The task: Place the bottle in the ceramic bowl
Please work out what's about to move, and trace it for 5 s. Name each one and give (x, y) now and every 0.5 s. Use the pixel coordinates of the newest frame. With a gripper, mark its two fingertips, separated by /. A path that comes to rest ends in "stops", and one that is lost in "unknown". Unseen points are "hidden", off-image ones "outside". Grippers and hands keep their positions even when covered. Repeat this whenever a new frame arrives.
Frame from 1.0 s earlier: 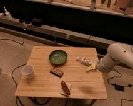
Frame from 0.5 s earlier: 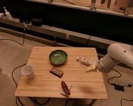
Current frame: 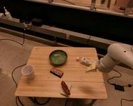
robot's right gripper: (103, 79)/(87, 73) (103, 79)/(87, 73) (103, 79)/(87, 73) (103, 79)/(87, 73) (104, 77)/(89, 76) (104, 75)/(90, 79) (106, 74)/(93, 78) (110, 66)/(100, 74) (111, 65)/(101, 73) (106, 59)/(98, 69) (101, 54)/(97, 66)

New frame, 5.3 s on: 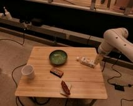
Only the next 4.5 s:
white plastic bottle: (87, 62) (87, 62) (87, 62) (87, 62) (87, 62) (85, 61) (82, 53) (74, 47) (65, 47) (62, 48)
robot's right gripper: (101, 54)/(97, 65) (102, 52)/(99, 63) (98, 52)/(95, 63) (95, 56)/(92, 66) (92, 58)/(89, 67) (87, 61)/(85, 65) (83, 54)/(82, 58) (75, 43)/(74, 47) (66, 46)/(66, 52) (62, 46)/(63, 56)

